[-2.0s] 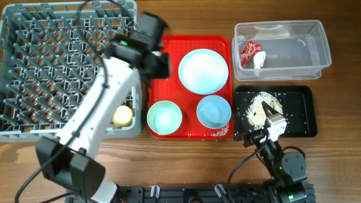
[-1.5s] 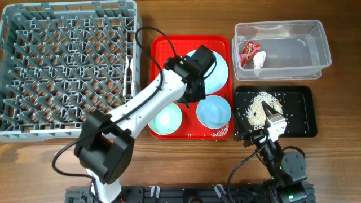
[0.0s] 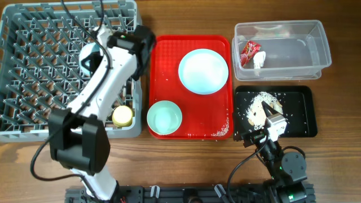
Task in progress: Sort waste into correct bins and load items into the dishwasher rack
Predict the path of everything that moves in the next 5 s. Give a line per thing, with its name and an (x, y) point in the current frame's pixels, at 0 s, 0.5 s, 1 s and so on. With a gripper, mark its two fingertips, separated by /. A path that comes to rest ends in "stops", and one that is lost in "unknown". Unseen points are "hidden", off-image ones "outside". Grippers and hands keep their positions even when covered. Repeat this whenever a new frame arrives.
light blue bowl: (91, 59) (96, 64) (101, 67) (105, 67) (104, 67) (103, 66) (99, 66) (102, 65) (108, 69) (117, 70) (125, 76)
yellow cup: (122, 116) (122, 116) (124, 115) (127, 111) stops
robot's left gripper: (82, 64)/(82, 64) (91, 69)/(91, 69) (90, 73)/(90, 73) (101, 78)/(101, 78) (98, 79)/(98, 79) (103, 79)/(103, 79) (97, 81)/(97, 81) (100, 81)/(100, 81) (105, 88)/(108, 82) (107, 83)/(125, 66) (142, 71)/(143, 71)

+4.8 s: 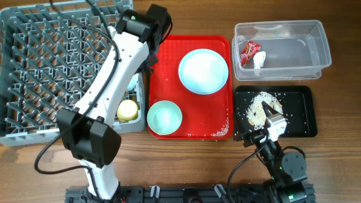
mint green bowl: (164, 117) (164, 117) (164, 117) (164, 117) (164, 117) (164, 117) (165, 117) (170, 107) (119, 84) (84, 72) (84, 70)
yellow cup: (128, 111) (128, 111) (127, 112) (126, 114) (124, 117) stops
robot's left gripper: (119, 75)/(138, 65) (141, 84)/(143, 84) (136, 97)/(144, 94) (137, 97)/(138, 97) (134, 102)/(135, 102) (136, 88)/(159, 82) (147, 115)/(160, 112) (162, 117)/(162, 117) (105, 78)/(105, 78) (79, 78)/(79, 78) (78, 77)/(78, 77)

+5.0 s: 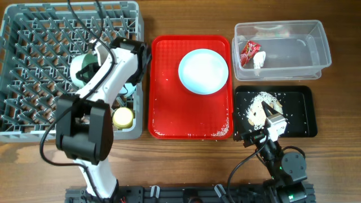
mint green bowl: (84, 70) hidden (106, 78) stops
light blue plate: (203, 72) (203, 72) (203, 72) (203, 72) (192, 78) (187, 80) (189, 80) (191, 79) (101, 52) (86, 69) (84, 79)
robot's left gripper: (78, 77)/(78, 77) (86, 83)/(101, 81) (135, 60)/(158, 53) (174, 75)/(185, 74) (167, 87)/(172, 86) (204, 70)/(217, 72) (211, 92)/(213, 93) (215, 85)/(215, 85) (114, 38)/(114, 38) (99, 61)/(99, 61) (85, 69)/(98, 65)

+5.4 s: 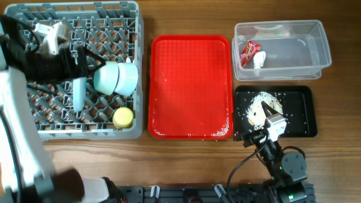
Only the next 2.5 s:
robot's left gripper: (84, 69)/(106, 64) (95, 96)/(129, 109) (124, 87)/(154, 114) (109, 104)/(138, 111) stops

